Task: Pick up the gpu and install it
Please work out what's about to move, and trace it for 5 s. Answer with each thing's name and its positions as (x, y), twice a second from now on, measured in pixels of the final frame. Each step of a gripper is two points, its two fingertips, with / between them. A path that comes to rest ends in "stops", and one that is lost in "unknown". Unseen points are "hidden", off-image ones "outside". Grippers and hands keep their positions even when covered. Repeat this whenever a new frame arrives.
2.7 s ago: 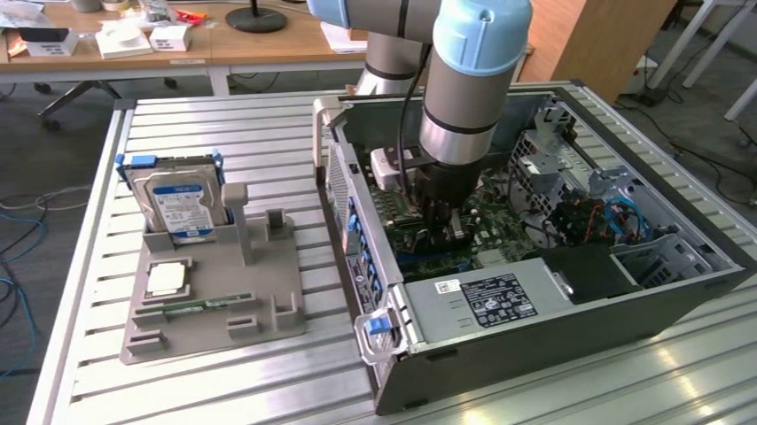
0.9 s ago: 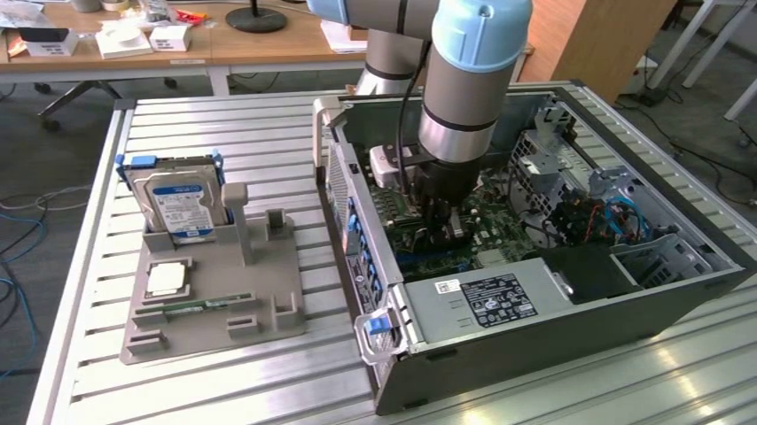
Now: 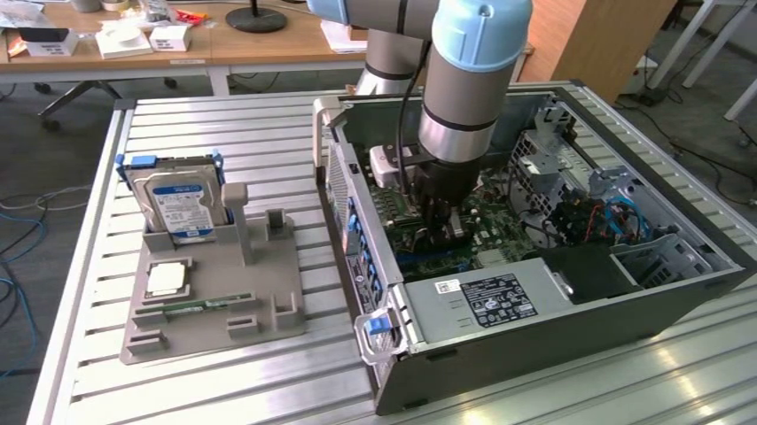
gripper: (427, 239)/(431, 249) (426, 238)/(432, 251) (426, 235)/(432, 249) (428, 229)/(434, 243) (430, 223)/(436, 236) (432, 217)/(438, 231) (433, 212)/(440, 226) (435, 207)/(441, 221) (436, 204)/(442, 218) stops

